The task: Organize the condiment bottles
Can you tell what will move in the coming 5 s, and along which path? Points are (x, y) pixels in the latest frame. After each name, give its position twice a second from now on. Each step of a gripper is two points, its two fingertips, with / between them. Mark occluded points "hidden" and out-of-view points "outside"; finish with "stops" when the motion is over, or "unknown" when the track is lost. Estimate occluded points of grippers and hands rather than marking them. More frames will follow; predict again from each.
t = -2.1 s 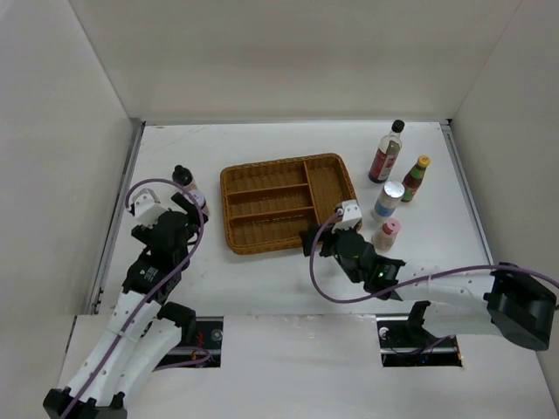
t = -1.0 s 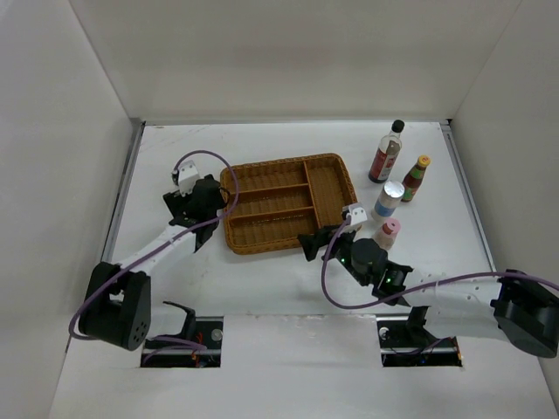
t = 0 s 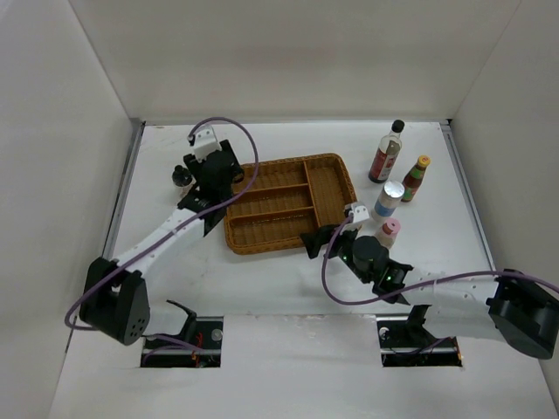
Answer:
black-capped shaker: (184, 182) (184, 182) (184, 182) hidden hidden hidden (256, 149) (272, 169) hidden hidden (270, 173)
robot's left gripper: (206, 164)/(225, 156) (227, 170)/(246, 166) (223, 172)/(251, 165) (174, 178)/(202, 162) (170, 182)/(193, 169) (176, 168)/(192, 158) (246, 140)/(265, 135) (259, 164)/(276, 162) (256, 172)/(286, 170) (244, 169)/(274, 164) (200, 214)/(226, 203)
robot's right gripper: (301, 233)/(324, 226) (305, 230)/(329, 224) (306, 229)/(331, 223) (305, 232)/(329, 226) (304, 234)/(327, 227) (305, 232)/(329, 226) (313, 226)/(337, 222) (314, 225)/(337, 221) (329, 202)/(354, 202) (386, 194)/(416, 207) (379, 215)/(408, 227)

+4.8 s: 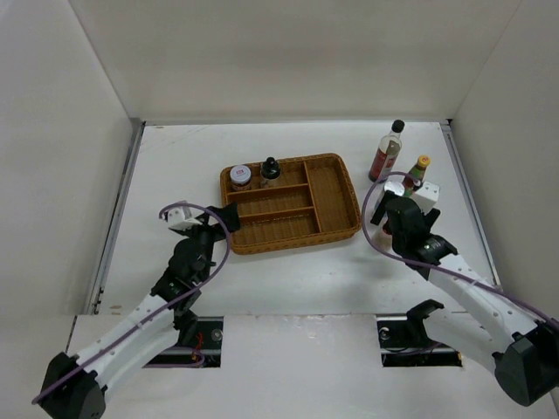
pink-capped shaker: (387, 234) (385, 230) (340, 179) (298, 167) (292, 170) stops
tall red-labeled bottle: (386, 153) (386, 153) (386, 153) (386, 153) (386, 153) (386, 153) (386, 153) (386, 153) (384, 122) (348, 137) (330, 149)
robot's left gripper: (207, 211)/(233, 202) (203, 219)/(228, 208) stops
robot's right gripper: (382, 210)/(411, 221) (383, 221)/(399, 228) (342, 164)/(359, 168) (287, 149)/(303, 150) (284, 164)/(302, 164) (334, 119)/(363, 124) (384, 119)/(415, 127) (396, 123)/(406, 126) (399, 84)/(412, 86) (346, 95)/(358, 95) (326, 115)/(337, 114)

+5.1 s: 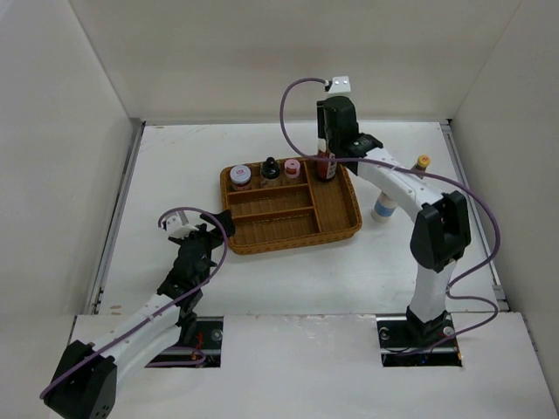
blue-labeled white shaker: (388, 201) (388, 201) (388, 201) (381, 197) (346, 176) (329, 181) stops
yellow-capped sauce bottle: (414, 179) (414, 179) (414, 179) hidden (414, 179) (412, 179) (412, 179) (412, 179) (412, 179) (400, 179) (359, 178)
robot's right gripper: (324, 121)/(335, 120) (319, 127)/(349, 126) (380, 160)/(411, 170) (383, 185)/(402, 191) (347, 156)/(369, 159) (325, 169)/(344, 169) (346, 153)/(376, 159) (407, 156)/(435, 170) (408, 157)/(432, 168) (411, 160)/(424, 165) (361, 155)/(376, 157)

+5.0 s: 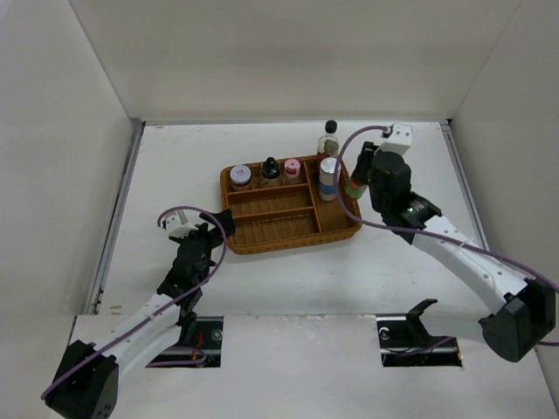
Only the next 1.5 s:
yellow-capped sauce bottle: (360, 177) (337, 197) stops
robot's left gripper: (205, 222)/(227, 209) (197, 222)/(219, 208) (193, 226)/(216, 210) (193, 228)/(217, 211)
robot's right gripper: (361, 155)/(376, 157) (334, 185)/(347, 185) (326, 184)/(351, 185) (353, 172)/(384, 177)

